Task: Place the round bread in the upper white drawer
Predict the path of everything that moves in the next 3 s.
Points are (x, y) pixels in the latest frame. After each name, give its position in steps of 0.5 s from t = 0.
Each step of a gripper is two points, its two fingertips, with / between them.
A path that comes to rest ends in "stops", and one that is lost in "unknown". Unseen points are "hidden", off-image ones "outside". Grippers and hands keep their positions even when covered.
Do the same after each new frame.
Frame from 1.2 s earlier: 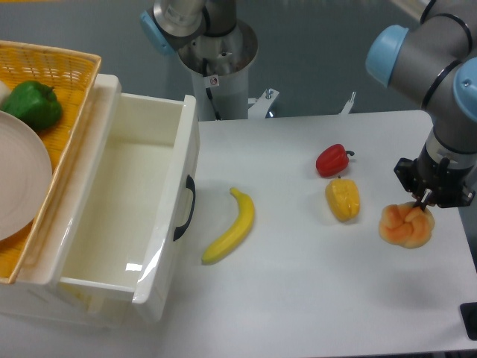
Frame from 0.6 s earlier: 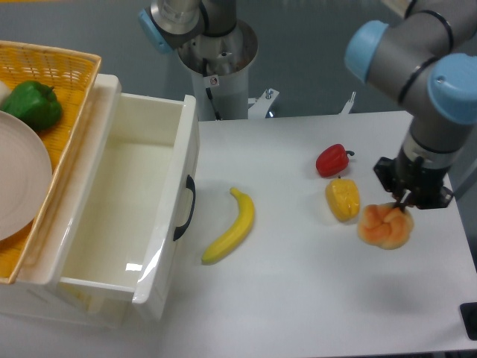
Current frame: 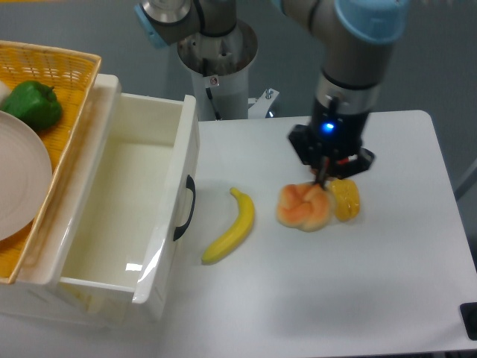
round bread roll: (305, 207) (217, 206) (173, 209) (130, 211) (140, 219) (124, 220) (123, 219)
gripper: (323, 180)/(323, 180) (237, 179)/(237, 179) (179, 189)/(179, 189) (151, 192)/(143, 187) (163, 198)/(119, 172) (168, 199)/(123, 173) (246, 202)/(197, 181)

